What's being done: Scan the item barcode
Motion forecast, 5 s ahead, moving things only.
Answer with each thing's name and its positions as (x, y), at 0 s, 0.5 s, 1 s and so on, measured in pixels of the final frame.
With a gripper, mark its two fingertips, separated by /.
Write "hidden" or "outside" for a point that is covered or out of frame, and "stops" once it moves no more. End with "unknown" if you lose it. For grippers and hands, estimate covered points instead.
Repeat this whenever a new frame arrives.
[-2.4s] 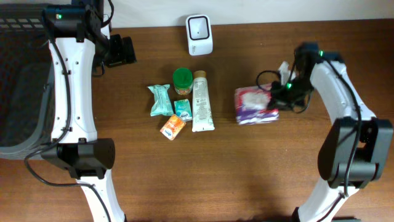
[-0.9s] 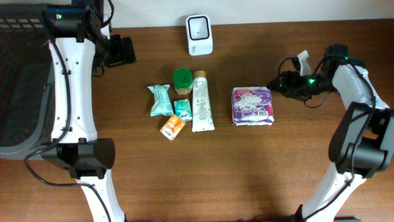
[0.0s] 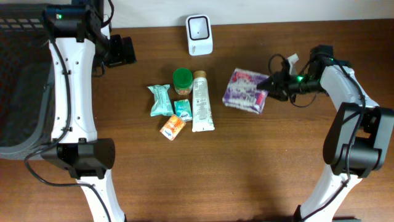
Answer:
purple and pink packet: (246, 91) (244, 93) (242, 94) (239, 97) (233, 86) (227, 71) (220, 41) (226, 45) (224, 62) (228, 67) (247, 69)
right gripper: (257, 87)/(265, 94) (245, 105)/(265, 117) (251, 84)/(270, 91) (247, 94)/(263, 102) (241, 86)/(253, 91) (235, 72)/(242, 76) (229, 39)/(233, 43) (235, 43)/(239, 47) (234, 59)/(239, 62) (237, 63)/(242, 65) (251, 64)/(256, 66)

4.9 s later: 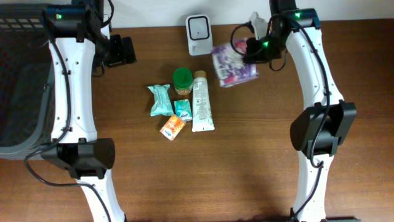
purple and pink packet: (235, 63) (297, 91) (262, 93) (238, 64) (215, 36) (235, 24) (284, 22) (348, 66) (361, 78) (369, 79) (387, 84)
right gripper: (243, 59)/(247, 61) (284, 84)/(291, 84) (223, 73)/(244, 69) (220, 53)/(234, 54) (218, 34)/(224, 38) (246, 29)/(249, 34) (294, 32)/(297, 38) outside (332, 76)/(347, 84) (337, 76)/(342, 91) (351, 65)/(360, 83)

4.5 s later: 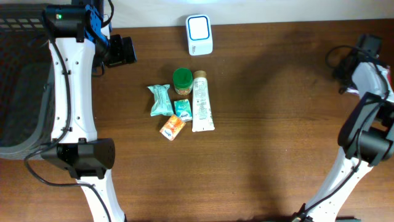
purple and pink packet: (369, 79) (387, 84) stops
white tube with gold cap: (202, 102) (202, 102) (202, 102) (202, 102) (200, 102) (220, 88) (216, 81) (212, 73) (209, 67) (215, 75) (237, 104)
right gripper: (337, 76)/(342, 91) (351, 65)/(360, 83) (212, 87)/(223, 91) (198, 102)/(211, 105) (199, 105)/(208, 107) (221, 91)/(227, 94) (217, 85)/(222, 88) (214, 79)/(218, 81) (211, 74)/(215, 76) (216, 79)/(220, 82) (234, 102)/(241, 105)

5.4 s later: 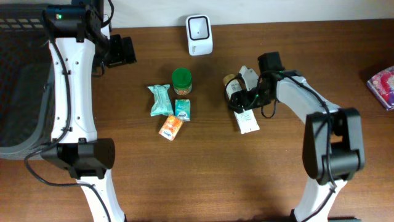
white tube with gold cap: (241, 104) (232, 100) (231, 96) (231, 98) (221, 92) (204, 76) (209, 68) (247, 84) (258, 105) (247, 104) (248, 104)
right gripper: (231, 105)/(243, 109) (228, 103)/(236, 104) (231, 92)/(244, 93) (235, 88)/(251, 91) (222, 95)/(229, 98) (206, 84)/(211, 88) (209, 77)/(214, 81) (244, 97)/(251, 97) (249, 112)/(261, 112) (220, 99)/(245, 96) (235, 102)/(254, 107)

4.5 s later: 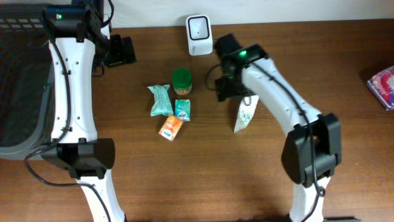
white tube with gold cap: (247, 104) (248, 104) (243, 106) (238, 110) (235, 111) (229, 111) (220, 56) (225, 32) (233, 20) (275, 17) (368, 94)
right gripper: (220, 99)/(245, 96) (235, 102)/(254, 107) (237, 109)/(250, 113) (226, 115)/(245, 115) (238, 99)/(261, 101) (231, 105)/(242, 108) (222, 55)/(227, 60) (229, 31)/(233, 36) (241, 16)/(245, 22) (280, 12)/(284, 17) (369, 89)/(374, 94)

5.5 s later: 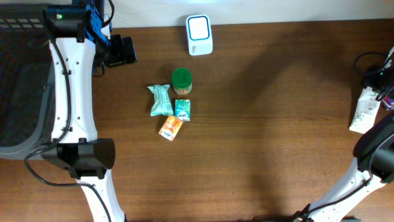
white tube with gold cap: (371, 102) (364, 101) stops
small teal tissue pack: (182, 110) (182, 110) (182, 110) (182, 110) (190, 115) (219, 120) (215, 118) (221, 94) (229, 63) (225, 76) (227, 90)
right gripper: (364, 85)/(379, 97) (352, 86)/(368, 97) (252, 81)/(270, 87) (180, 103)/(198, 105) (189, 113)/(197, 117) (217, 118)/(227, 121) (213, 115)/(221, 118) (220, 91)/(226, 95) (229, 61)/(233, 66) (224, 73)/(229, 77) (226, 87)/(231, 91)

